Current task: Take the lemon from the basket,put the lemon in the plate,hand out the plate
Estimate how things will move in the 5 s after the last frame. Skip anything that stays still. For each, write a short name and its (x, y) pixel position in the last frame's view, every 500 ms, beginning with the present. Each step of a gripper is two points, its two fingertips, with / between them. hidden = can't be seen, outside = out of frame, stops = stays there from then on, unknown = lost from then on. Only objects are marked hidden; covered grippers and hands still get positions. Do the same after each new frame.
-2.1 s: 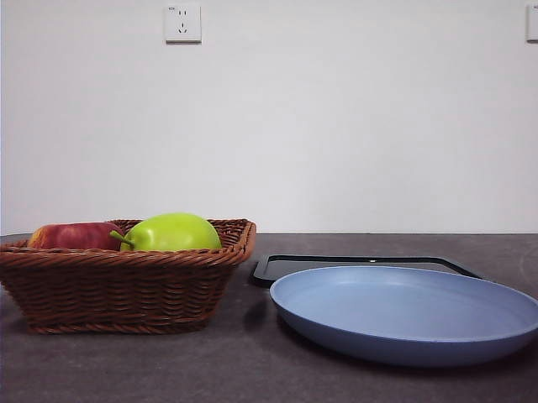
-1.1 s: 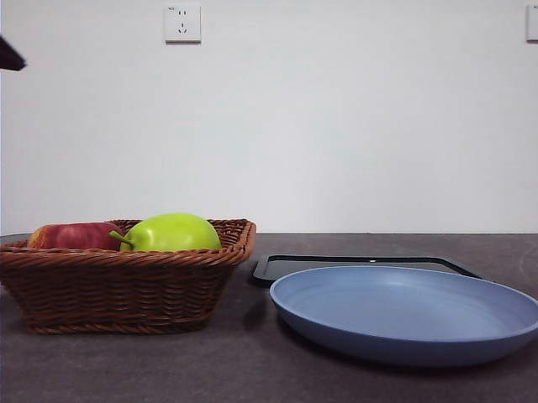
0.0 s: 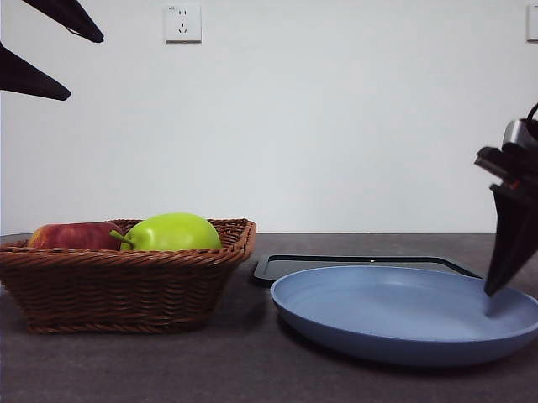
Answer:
blue plate: (407, 316) (410, 301) (422, 215) (428, 160) (429, 181) (429, 219) (426, 222) (423, 237) (398, 226) (365, 242) (363, 259)
yellow lemon: hidden hidden hidden hidden hidden (299, 39) (409, 173) (421, 209) (387, 202) (358, 229) (357, 245)
left gripper: (103, 39)/(70, 95) (107, 41)/(68, 97) (148, 113)/(101, 143) (170, 224)/(121, 233) (240, 143)/(189, 160) (334, 23)/(278, 54) (452, 165)/(373, 177) (427, 148)/(353, 163) (282, 0)/(224, 7) outside outside
right gripper: (488, 294)/(536, 323) (508, 294)/(533, 318) outside outside outside outside outside outside (496, 216)/(507, 228) (435, 235)/(443, 239) (429, 247)/(447, 256)

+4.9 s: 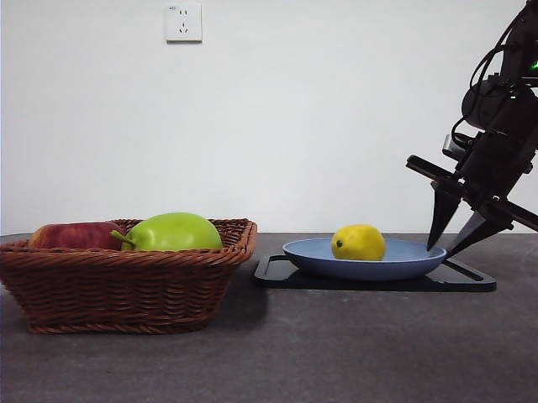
right gripper: (429, 250)/(444, 259) (434, 202)/(462, 215) (452, 75)/(459, 74) (446, 5)/(451, 8) outside outside outside outside outside outside outside

